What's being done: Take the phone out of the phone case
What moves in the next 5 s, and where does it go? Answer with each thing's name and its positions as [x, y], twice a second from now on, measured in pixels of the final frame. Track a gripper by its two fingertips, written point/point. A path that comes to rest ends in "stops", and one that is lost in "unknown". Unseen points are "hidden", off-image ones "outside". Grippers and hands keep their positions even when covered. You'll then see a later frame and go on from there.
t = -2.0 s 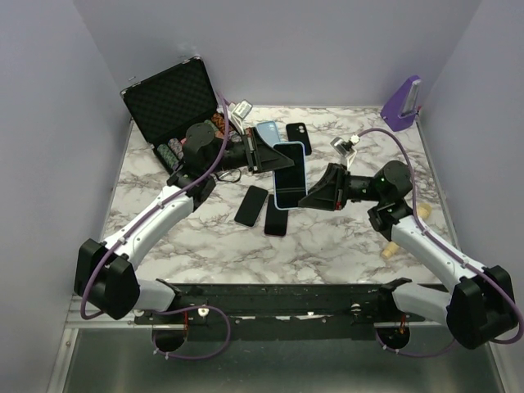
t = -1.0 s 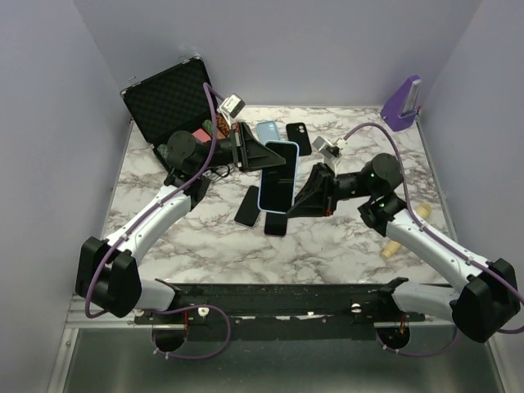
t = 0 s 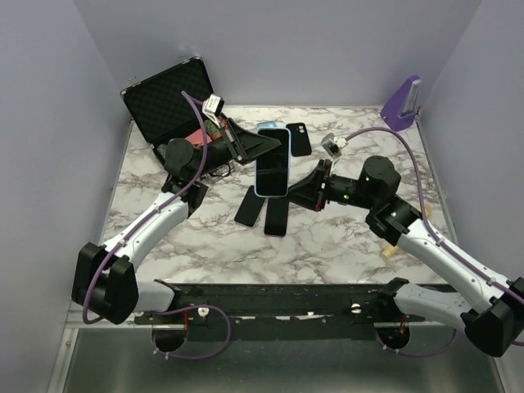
black smartphone: [272, 162] [276, 159] [285, 155] [290, 154] [289, 153] [287, 152] [286, 152] [283, 152] [276, 156] [269, 163] [268, 165]
light blue phone case: [272, 162] [276, 159] [285, 155] [290, 154] [290, 153] [289, 152] [287, 152] [285, 152] [277, 156] [270, 163] [268, 165]
robot's left gripper: [280, 141]/[280, 141] [276, 134]/[276, 134] [286, 132]/[286, 132] [289, 131]/[289, 131] [288, 130]/[288, 130] [288, 129]/[287, 129] [288, 129]/[288, 129] [290, 130]/[289, 130] [282, 133]/[281, 133] [274, 142]/[274, 142] [274, 143]/[274, 142]
robot's right gripper: [282, 192]/[283, 191] [281, 213]/[282, 199] [283, 198]/[284, 186] [282, 191]/[284, 177] [280, 186]/[282, 174] [279, 184]/[280, 179] [276, 185]/[278, 178] [275, 188]/[277, 183] [292, 204]/[303, 194] [290, 188]/[293, 183] [284, 188]/[284, 186]

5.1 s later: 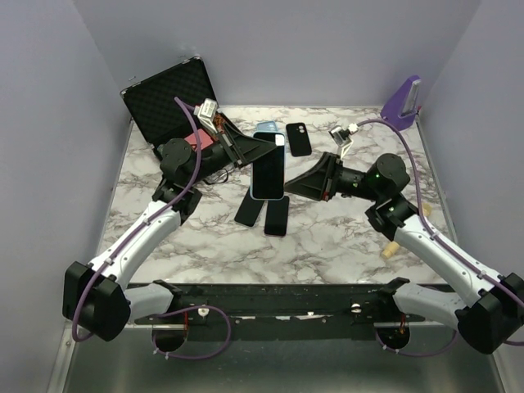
black smartphone: [268, 165] [270, 169] [277, 170] [275, 167] [282, 165] [286, 169] [292, 171] [290, 172] [291, 172] [304, 176] [302, 207]
light blue phone case: [268, 165] [270, 169] [277, 170] [275, 167] [282, 164] [286, 169] [289, 170] [300, 192] [311, 215] [329, 243] [329, 243]
robot's left gripper: [275, 143]/[275, 143] [282, 145]/[282, 145] [290, 146]/[290, 146] [287, 145]/[288, 144] [277, 167]/[278, 168] [272, 176]/[272, 178] [271, 179]/[271, 180] [279, 176]/[279, 177] [284, 160]/[284, 160] [243, 176]/[256, 171] [245, 179]/[260, 175]
robot's right gripper: [284, 188]/[284, 186] [284, 193]/[282, 190] [279, 189]/[278, 188] [275, 185]/[275, 185] [282, 184]/[282, 184] [285, 189]/[285, 189] [291, 193]/[291, 193] [292, 194]/[292, 194] [288, 186]/[288, 186] [302, 202]/[302, 202] [303, 219]/[303, 219]

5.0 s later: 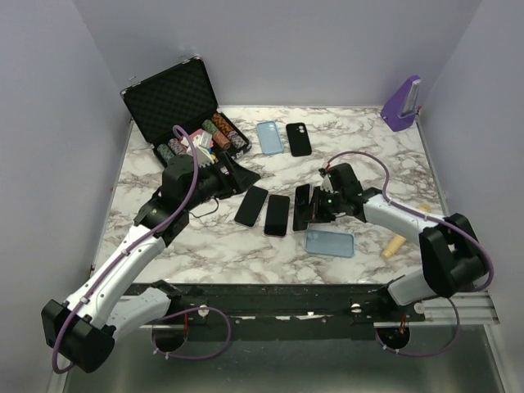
light blue phone case: [329, 243] [329, 243] [329, 243] [329, 243] [330, 243] [339, 239] [349, 234] [349, 234] [347, 228] stops
robot's left gripper: [245, 179]/[260, 175] [246, 179]/[260, 176] [248, 178]/[262, 176] [249, 179]/[262, 177] [246, 178]/[260, 177] [246, 178]/[260, 177] [247, 179]/[260, 178] [247, 179]/[260, 179] [247, 178]/[260, 178] [248, 179]/[260, 180] [243, 194]/[255, 202]
robot's right gripper: [303, 220]/[303, 220] [301, 219]/[309, 223] [314, 212]/[332, 218] [330, 222]/[339, 231] [334, 228]/[338, 235] [355, 230]/[355, 230] [333, 205]/[345, 213] [327, 215]/[327, 215] [316, 219]/[316, 219] [326, 195]/[342, 194] [335, 214]/[343, 200]

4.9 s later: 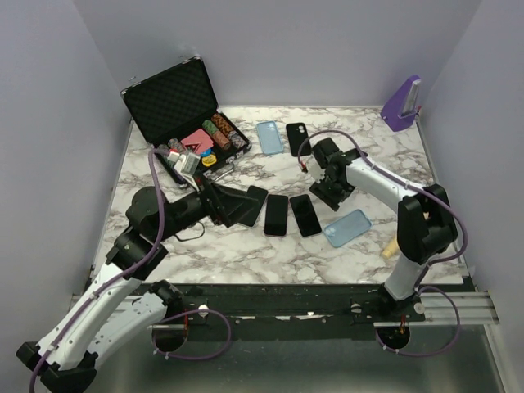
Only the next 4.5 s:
light blue phone case: [347, 228] [347, 228] [345, 230] [356, 211] [342, 177] [329, 147] [326, 141] stops
robot's left gripper: [247, 192]/[258, 199] [226, 197]/[238, 209] [223, 200]/[236, 211] [227, 199]/[240, 209] [231, 194]/[246, 202] [238, 189]/[254, 194] [240, 188]/[256, 192] [239, 185]/[256, 190] [227, 179]/[245, 185] [202, 168]/[222, 172]
robot's right gripper: [335, 209]/[345, 197] [335, 226]/[336, 214] [336, 219]/[336, 219] [356, 196]/[356, 196] [338, 142]/[338, 142] [335, 141]/[335, 141] [334, 136]/[334, 136] [326, 126]/[348, 127] [351, 138]/[379, 143] [382, 154]/[410, 158]

